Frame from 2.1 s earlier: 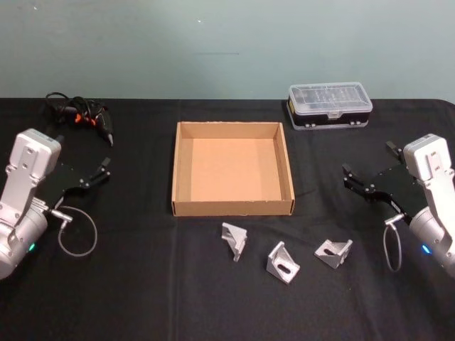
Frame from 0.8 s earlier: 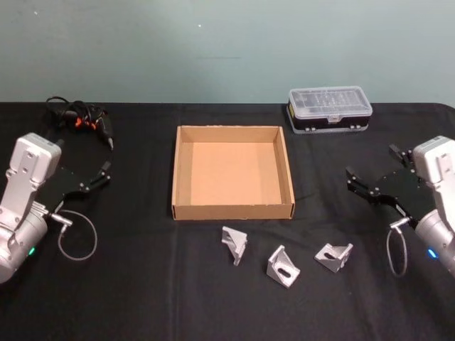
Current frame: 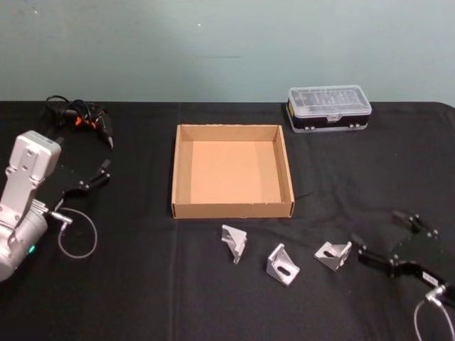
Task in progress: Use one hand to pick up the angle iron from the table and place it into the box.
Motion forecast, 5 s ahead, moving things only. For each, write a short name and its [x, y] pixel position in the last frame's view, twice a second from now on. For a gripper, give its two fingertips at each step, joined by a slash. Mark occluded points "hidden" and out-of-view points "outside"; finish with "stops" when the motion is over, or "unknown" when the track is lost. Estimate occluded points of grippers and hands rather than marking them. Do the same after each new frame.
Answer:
silver angle bracket: [333, 254] [333, 254] [333, 254] [333, 254] [333, 254] [335, 254] [333, 241] [328, 222] [314, 182] [284, 167] [259, 156]
robot's right gripper: [356, 243]/[395, 218] [340, 263]/[376, 235] [328, 260]/[363, 233] [325, 259]/[359, 233] [327, 257]/[357, 234] [333, 251]/[351, 238] [333, 249]/[350, 236] [329, 224]/[346, 209] [312, 183]/[329, 168] [275, 152]/[291, 139] [250, 153]/[264, 141]

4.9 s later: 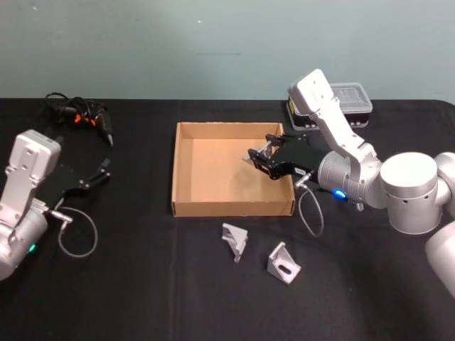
silver angle bracket: [259, 156] [257, 158] hidden hidden hidden [256, 169] stops
robot's right gripper: [253, 154]/[267, 141] [249, 155]/[264, 143] [249, 157]/[263, 146] [246, 160]/[267, 142] [242, 164]/[272, 140] [248, 165]/[278, 140] [271, 205]/[302, 175] [281, 257]/[312, 221] [272, 282]/[303, 247] [269, 280]/[299, 245] [262, 271]/[292, 238]

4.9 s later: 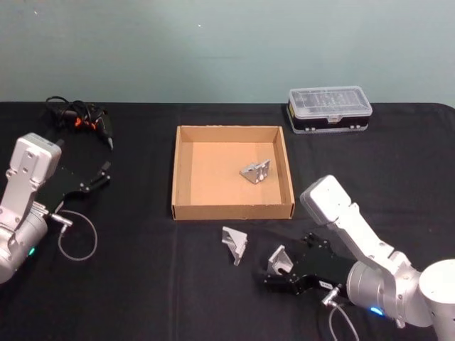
silver angle bracket: [283, 264] [283, 262] [284, 260] [284, 259] [281, 215] [248, 161] [229, 155] [221, 158] [222, 164] [222, 170] [222, 170]
robot's right gripper: [264, 272]/[294, 239] [261, 271]/[291, 238] [266, 265]/[286, 243] [269, 261]/[283, 246] [264, 218]/[278, 203] [234, 162]/[249, 150] [211, 152]/[225, 141] [209, 161]/[222, 150] [210, 163]/[223, 152] [204, 168]/[229, 148] [202, 169]/[231, 146]

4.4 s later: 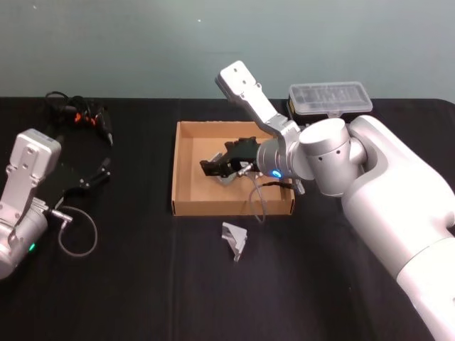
silver angle bracket: [235, 241] [235, 241] [235, 241] [235, 241] [235, 241] [235, 241] [235, 241] [235, 241] [234, 240] [232, 236] [233, 219]
robot's right gripper: [205, 166]/[227, 149] [202, 169]/[231, 146] [207, 169]/[237, 145] [218, 204]/[247, 175] [228, 243]/[256, 210] [229, 257]/[257, 224] [223, 259]/[251, 227] [224, 258]/[250, 228] [229, 251]/[244, 234] [229, 250]/[243, 233] [228, 218]/[244, 202]

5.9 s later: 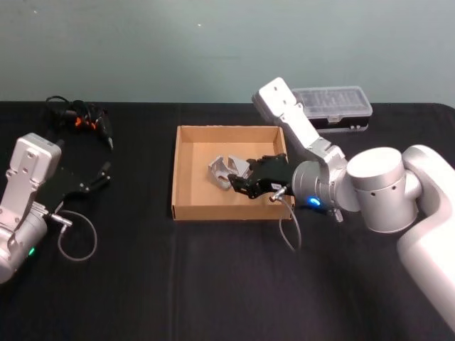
silver angle bracket: [239, 170] [237, 169] [236, 168] [239, 172] [244, 178] [250, 185] stops
robot's right gripper: [233, 176]/[249, 163] [231, 177]/[246, 164] [231, 177]/[246, 164] [227, 180]/[250, 161] [224, 183]/[254, 158] [226, 176]/[257, 151] [238, 172]/[275, 147] [251, 178]/[290, 154] stops

